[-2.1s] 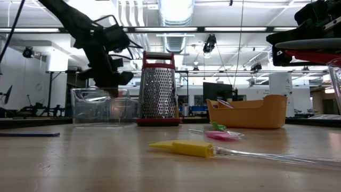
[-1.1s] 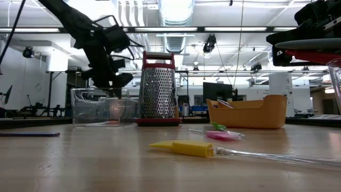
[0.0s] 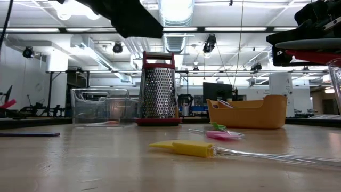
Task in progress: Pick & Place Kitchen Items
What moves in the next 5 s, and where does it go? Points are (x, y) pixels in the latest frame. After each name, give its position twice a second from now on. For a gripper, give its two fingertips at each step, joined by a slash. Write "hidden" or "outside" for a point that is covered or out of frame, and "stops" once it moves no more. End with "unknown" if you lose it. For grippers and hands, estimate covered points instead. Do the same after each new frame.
yellow spatula with clear handle: (237, 153) (237, 153) (237, 153) (227, 150) (216, 147) (237, 150) (236, 142) (234, 135) (224, 123) (181, 100) (119, 74)
robot's left gripper: (161, 35)/(162, 29) (184, 61)/(181, 49) (180, 109)/(175, 104) (179, 113)/(173, 111) (175, 132)/(166, 132) (183, 111)/(175, 103) (179, 142)/(173, 144) (174, 147)/(171, 148) (166, 123)/(166, 123) (135, 90)/(135, 90) (94, 64)/(94, 64)

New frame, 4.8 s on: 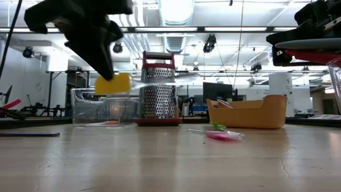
yellow spatula with clear handle: (142, 84) (105, 69) (100, 67) (101, 89) (99, 117) (99, 123) stops
robot's left gripper: (113, 73)/(113, 73) (82, 53)/(82, 53) (89, 64)/(90, 64) (94, 85)/(95, 85) (96, 91)/(97, 91) (107, 77)/(113, 75) (139, 46)/(141, 42) (157, 68)/(157, 65) (196, 82)/(193, 79) (214, 105)/(207, 106) (221, 99)/(214, 101)

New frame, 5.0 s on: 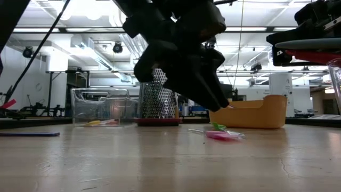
pink spatula with clear handle: (215, 134) (215, 134) (215, 135) (212, 134) (204, 134) (204, 134) (204, 133) (192, 126) (177, 118) (136, 78) (107, 61)
robot's left gripper: (221, 99)/(214, 101) (225, 112)/(213, 120) (226, 132)/(213, 143) (209, 148)/(207, 148) (196, 116)/(196, 116) (212, 110)/(206, 113) (213, 129)/(201, 131) (207, 143)/(201, 145) (193, 117)/(192, 117) (153, 78)/(153, 78) (123, 59)/(125, 59)

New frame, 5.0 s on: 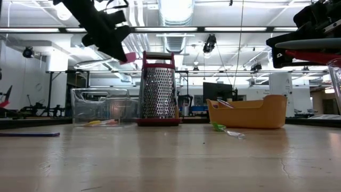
pink spatula with clear handle: (107, 61) (107, 76) (111, 96) (115, 115) (117, 123) stops
green spatula with clear handle: (226, 131) (226, 131) (226, 131) (226, 131) (226, 131) (226, 131) (226, 131) (230, 128) (235, 125) (240, 121) (226, 105)
robot's left gripper: (123, 59)/(125, 59) (117, 72)/(119, 72) (117, 86)/(119, 86) (118, 94)/(122, 94) (123, 75)/(128, 75) (149, 35)/(149, 32) (171, 66)/(167, 68) (197, 98)/(193, 107) (210, 109)/(206, 119) (217, 119)/(214, 126) (209, 122)/(209, 122)

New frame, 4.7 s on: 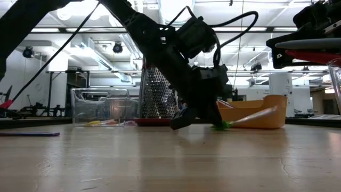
green spatula with clear handle: (242, 119) (215, 96) (181, 68) (137, 48) (112, 57) (111, 78) (111, 100) (111, 122) stops
robot's left gripper: (216, 120)/(216, 121) (199, 115)/(198, 115) (161, 69)/(161, 69) (124, 55)/(124, 55) (101, 58)/(101, 58) (107, 75)/(107, 74) (100, 85)/(101, 85) (107, 77)/(111, 72) (83, 77)/(82, 73) (57, 105)/(57, 105) (42, 136)/(42, 137)

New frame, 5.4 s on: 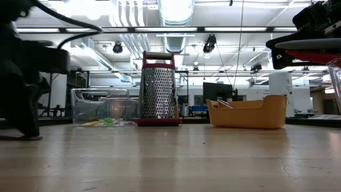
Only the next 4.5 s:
robot's left gripper: (25, 139)/(24, 139) outside outside outside outside outside outside outside outside outside

